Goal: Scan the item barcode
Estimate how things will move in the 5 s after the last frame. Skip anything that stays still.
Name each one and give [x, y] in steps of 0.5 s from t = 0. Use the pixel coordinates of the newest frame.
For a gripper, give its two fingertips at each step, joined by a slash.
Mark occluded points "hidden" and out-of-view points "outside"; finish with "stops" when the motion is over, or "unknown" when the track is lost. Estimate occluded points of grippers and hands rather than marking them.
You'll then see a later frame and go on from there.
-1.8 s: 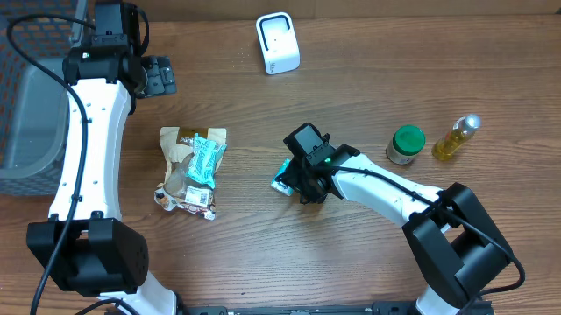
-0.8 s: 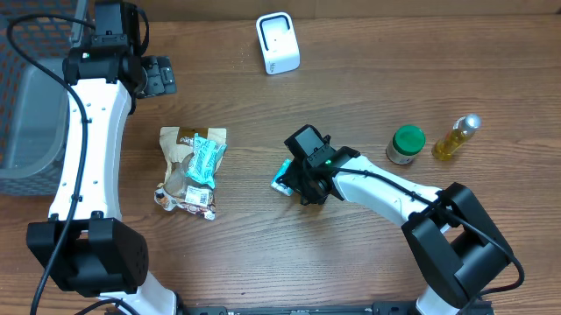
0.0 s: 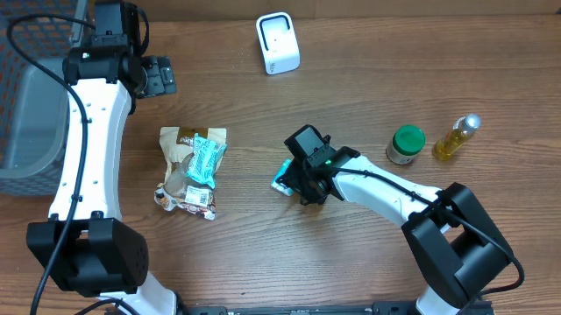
small teal tissue pack: [285, 177] [286, 177] [286, 177] [286, 177] [285, 176] [285, 176] [273, 177] [261, 180] [257, 185] [256, 189] [256, 191]
robot's right gripper: [290, 181]/[301, 190] [293, 183]/[294, 183] [294, 183]/[294, 183] [294, 183]/[294, 183] [293, 182]/[294, 182] [293, 182]/[293, 182] [272, 183]/[272, 183] [268, 184]/[268, 184] [265, 188]/[265, 188] [263, 191]/[263, 191] [265, 194]/[265, 194]

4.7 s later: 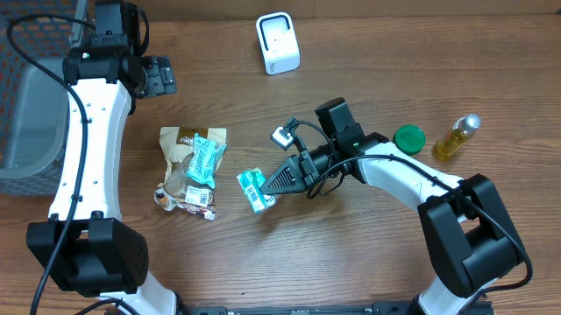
small teal tissue pack: [256, 190] [257, 191] [258, 191] [259, 192] [259, 192] [259, 192] [259, 192] [258, 190] [265, 188] [278, 183] [290, 177]
robot's right gripper: [264, 192]/[264, 192] [265, 194]/[265, 194] [267, 193]/[267, 193] [268, 194]/[268, 194] [268, 194]/[268, 194] [268, 194]/[268, 194] [268, 194]/[268, 194] [268, 194]/[268, 194] [271, 190]/[271, 190] [289, 181]/[289, 181] [300, 179]/[300, 179]

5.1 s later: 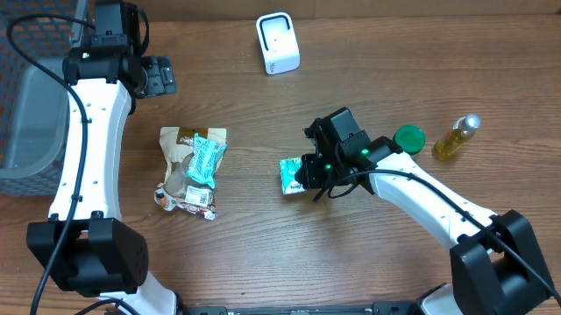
small teal tissue pack: [293, 176] [294, 174] [302, 137] [320, 92] [328, 82] [329, 81] hidden hidden hidden [289, 24] [289, 30]
robot's right gripper: [300, 178]/[300, 178] [300, 176]/[300, 176] [310, 137]/[310, 137] [332, 94]/[332, 94] [340, 89]/[340, 89] [341, 89]/[341, 89] [329, 79]/[329, 79] [305, 36]/[305, 36] [294, 32]/[294, 32] [295, 24]/[295, 24] [292, 37]/[292, 37]

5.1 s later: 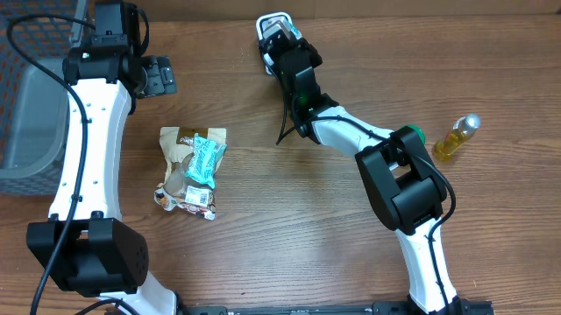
small teal tissue pack: [288, 31] [290, 31] [290, 33] [289, 38] hidden [295, 57] [298, 66] [297, 67] [297, 58] [288, 15] [278, 24]
robot's right gripper: [293, 36]/[293, 36] [297, 29]/[297, 29] [294, 36]/[294, 36] [290, 38]/[294, 36] [296, 25]/[297, 24] [296, 43]/[304, 39] [307, 55]/[322, 50] [295, 67]/[310, 61] [301, 71]/[301, 71] [292, 10]/[292, 9] [292, 42]/[292, 42]

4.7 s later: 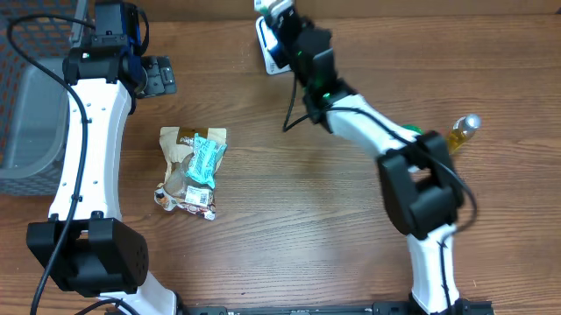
small teal tissue pack: [266, 4] [286, 37] hidden [379, 178] stops
robot's left gripper: [115, 92]/[162, 81] [115, 92]/[162, 82] [115, 92]/[162, 81] [115, 92]/[162, 82] [115, 92]/[162, 82] [115, 92]/[162, 82] [115, 92]/[162, 82] [115, 92]/[162, 82] [115, 92]/[162, 82] [115, 92]/[162, 82] [113, 80]/[160, 69]
robot's right gripper: [278, 19]/[278, 19] [296, 36]/[296, 36] [345, 122]/[346, 121] [339, 166]/[380, 164] [309, 144]/[348, 147] [308, 144]/[346, 147] [303, 134]/[340, 137] [330, 75]/[361, 94] [421, 34]/[443, 65] [444, 39]/[471, 71] [445, 40]/[473, 71]

